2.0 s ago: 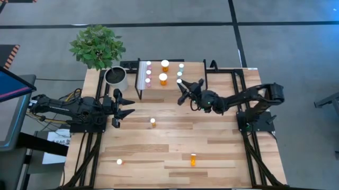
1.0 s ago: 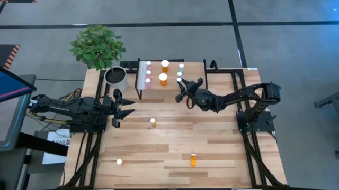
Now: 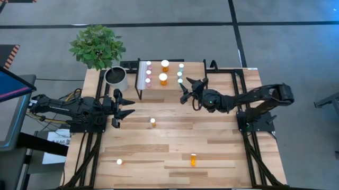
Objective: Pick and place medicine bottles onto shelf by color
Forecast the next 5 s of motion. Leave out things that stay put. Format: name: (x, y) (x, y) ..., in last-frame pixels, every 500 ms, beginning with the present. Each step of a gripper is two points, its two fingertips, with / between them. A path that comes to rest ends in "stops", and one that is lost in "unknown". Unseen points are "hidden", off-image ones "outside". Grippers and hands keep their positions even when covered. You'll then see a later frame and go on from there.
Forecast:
robot's right gripper: (180, 83)/(186, 78) (185, 103)/(190, 97) (175, 119)/(180, 112) (160, 122)/(163, 115) (151, 123)/(153, 115) stops

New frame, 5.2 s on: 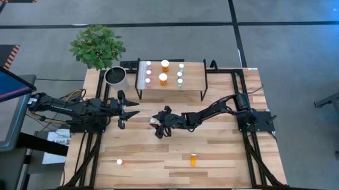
robot's right gripper: (149, 123)/(153, 116) (147, 123)/(150, 116) (150, 123)/(153, 116) (151, 122)/(154, 115) (149, 124)/(153, 117) (154, 121)/(156, 113) (156, 120)/(155, 112) (159, 121)/(156, 114) (158, 121)/(155, 114) (159, 122)/(158, 120) (157, 126)/(157, 123)

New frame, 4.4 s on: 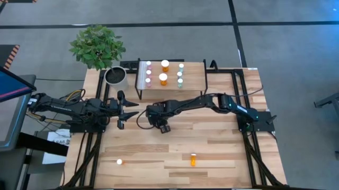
robot's left gripper: (139, 105)/(139, 112) (138, 106)/(138, 113) (138, 108)/(138, 115) (149, 112)/(148, 122) (152, 113)/(151, 124) (152, 112)/(151, 122) (156, 112)/(155, 123) (156, 115)/(155, 121) stops
robot's right gripper: (158, 123)/(158, 119) (158, 126)/(158, 123) (155, 124)/(156, 120) (154, 122)/(154, 119) (152, 120)/(152, 116) (151, 117)/(152, 113) (152, 119)/(152, 115) (152, 119)/(152, 115) (151, 120)/(152, 114) (151, 120)/(152, 111) (150, 118)/(150, 109)

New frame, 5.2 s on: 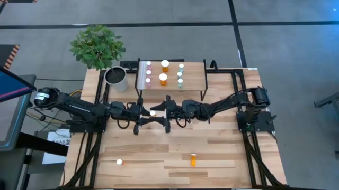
small orange pill bottle: (153, 115) (153, 115) (153, 115) (160, 105) (171, 93) (190, 74) (191, 71) (193, 67) stops
robot's left gripper: (156, 116)/(156, 119) (156, 116)/(156, 119) (156, 116)/(156, 120) (155, 111)/(155, 120) (152, 108)/(152, 118) (152, 103)/(152, 114) stops
robot's right gripper: (150, 118)/(150, 109) (150, 116)/(150, 110) (150, 116)/(150, 111) (152, 113)/(152, 108) (168, 93)/(169, 89) (187, 70)/(190, 67) (189, 63)/(192, 61) (189, 64)/(192, 61) (189, 65)/(193, 62) (189, 66)/(193, 62) (192, 70)/(197, 66)

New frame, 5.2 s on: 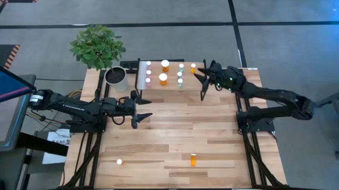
robot's right gripper: (193, 74)/(197, 69) (186, 111)/(187, 104) (177, 138)/(177, 131) (175, 136)/(175, 130) stops

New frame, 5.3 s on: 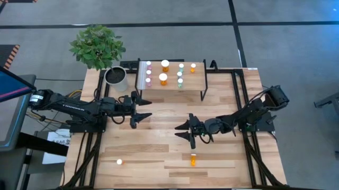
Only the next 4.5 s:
small orange pill bottle: (121, 162) (121, 162) (121, 162) (121, 162) (121, 162) hidden hidden hidden hidden (145, 142)
robot's left gripper: (152, 103)/(152, 113) (152, 103)/(152, 114) (150, 113)/(145, 124) (138, 132)/(135, 142) (126, 150)/(122, 162) (119, 156)/(115, 167) (119, 156)/(116, 167) (122, 156)/(119, 165) (122, 158)/(121, 162) (133, 151)/(132, 155)

